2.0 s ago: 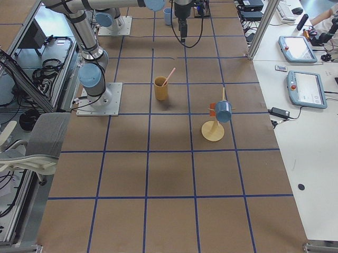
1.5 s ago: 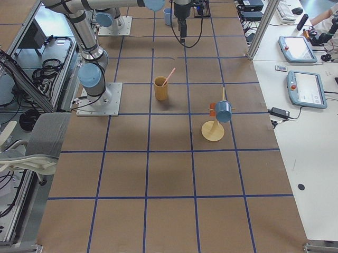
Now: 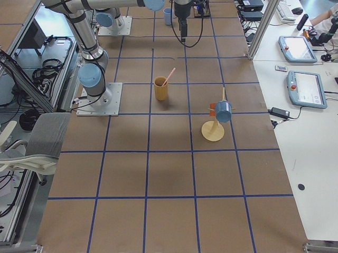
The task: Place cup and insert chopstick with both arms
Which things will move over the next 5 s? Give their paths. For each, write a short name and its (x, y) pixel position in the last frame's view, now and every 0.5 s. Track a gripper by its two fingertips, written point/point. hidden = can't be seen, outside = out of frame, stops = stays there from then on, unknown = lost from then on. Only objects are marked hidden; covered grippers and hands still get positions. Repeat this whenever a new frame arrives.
light blue cup: (168, 16) (168, 16) (168, 16) (168, 16) (168, 16) (172, 19) (179, 23) (186, 27) (192, 37) (197, 50) (198, 51)
robot's left gripper: outside outside outside (170, 5)/(167, 11) (166, 10)/(166, 15) (167, 15)/(167, 16) (174, 12)/(174, 12) (186, 21)/(186, 21) (196, 37)/(196, 37) (199, 45)/(199, 45) (201, 34)/(205, 39)
robot's right gripper: (182, 31)/(183, 42) (182, 31)/(184, 42) (182, 31)/(184, 42) (182, 32)/(184, 42) (182, 32)/(184, 42) (183, 39)/(185, 50) (181, 55)/(184, 66) (174, 65)/(177, 75) (172, 66)/(175, 76) (171, 68)/(174, 78) (171, 72)/(173, 79)

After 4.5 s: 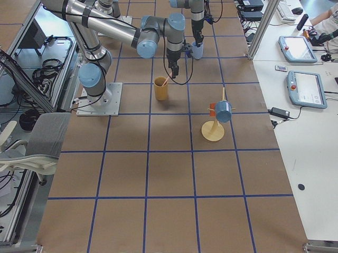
pink chopstick: (166, 80) (166, 80) (166, 80) (166, 80) (175, 66) (183, 53) (192, 44) (200, 38) (208, 32) (205, 35) (203, 39)
robot's left gripper: (198, 45)/(199, 46) (201, 33)/(205, 38) (189, 12)/(190, 18) (173, 1)/(172, 7) outside outside stops
robot's right gripper: (170, 68)/(174, 78) (171, 72)/(172, 79) (172, 74)/(172, 76) (173, 72)/(173, 73) (176, 60)/(176, 61) (187, 38)/(188, 39) (207, 24)/(207, 25) (212, 19)/(212, 20) (211, 19)/(211, 20) (208, 24)/(208, 25) (207, 24)/(208, 26)

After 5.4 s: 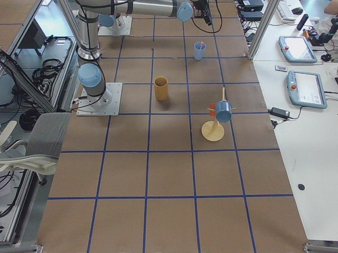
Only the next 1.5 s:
robot's right gripper: (208, 18)/(210, 25) (208, 14)/(210, 24) (191, 26)/(193, 36) (180, 28)/(182, 39)

